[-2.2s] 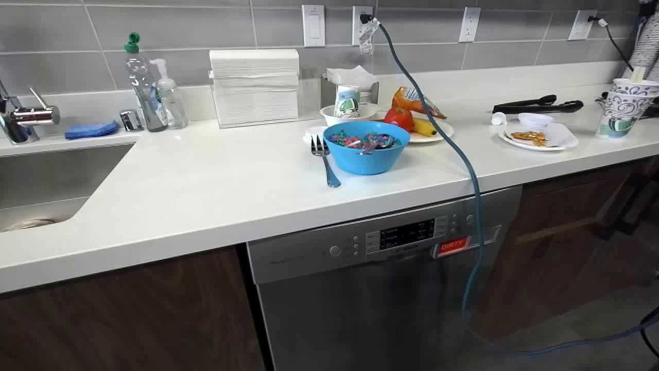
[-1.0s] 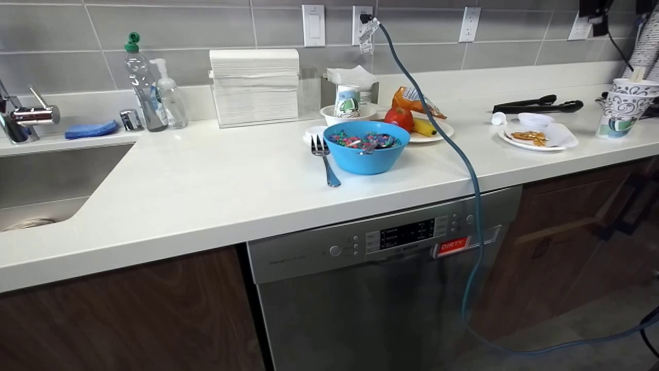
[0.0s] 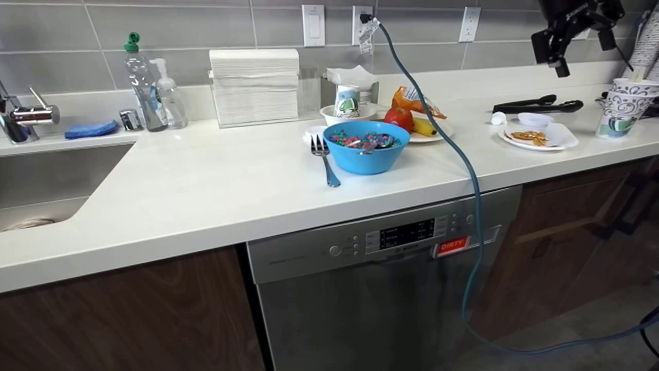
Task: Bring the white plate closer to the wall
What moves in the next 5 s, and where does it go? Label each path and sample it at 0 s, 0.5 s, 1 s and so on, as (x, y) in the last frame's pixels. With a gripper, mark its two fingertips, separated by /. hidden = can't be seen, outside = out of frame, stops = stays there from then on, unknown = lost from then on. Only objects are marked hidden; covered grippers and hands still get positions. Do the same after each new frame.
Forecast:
white plate with pretzels: (536, 136) (536, 136) (536, 136) (536, 136) (536, 136) (536, 136) (536, 136) (531, 133) (520, 128) (509, 123) (512, 118)
gripper: (608, 50)/(567, 76) (573, 87)/(530, 113) (546, 96)/(505, 120) (544, 97)/(504, 121) (532, 108)/(493, 128) (519, 124)/(489, 137) (508, 133)/(498, 137) (503, 134)/(502, 134) (491, 125)/(490, 125) (480, 114)/(479, 115) (482, 117)/(481, 117)

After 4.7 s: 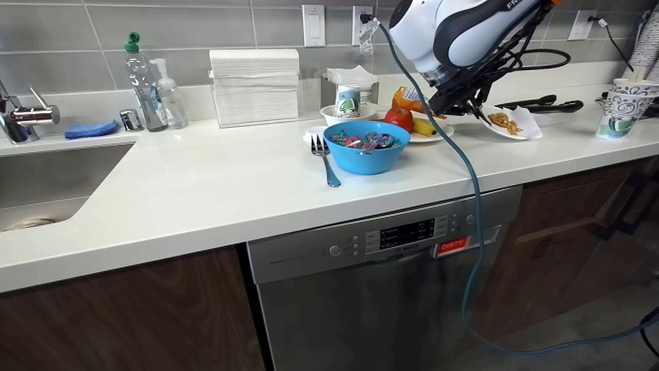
white plate with pretzels: (510, 123) (515, 114) (513, 102) (509, 95) (504, 94) (488, 80) hidden hidden hidden hidden (454, 105)
gripper: (480, 115)/(479, 116) (485, 115)/(484, 115) (483, 103)/(482, 104) (479, 95)/(478, 96) (479, 95)/(478, 96) (464, 80)/(463, 81) (456, 71)/(456, 71) (447, 79)/(447, 80) (448, 94)/(448, 95) (448, 103)/(448, 103) (450, 96)/(448, 109)

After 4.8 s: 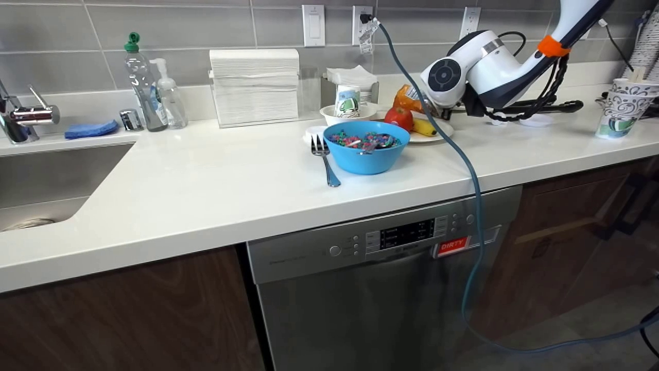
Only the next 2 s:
gripper: (449, 100)/(448, 107) (451, 88)/(447, 110) (478, 82)/(472, 109) (501, 84)/(489, 107) (512, 99)/(491, 114)

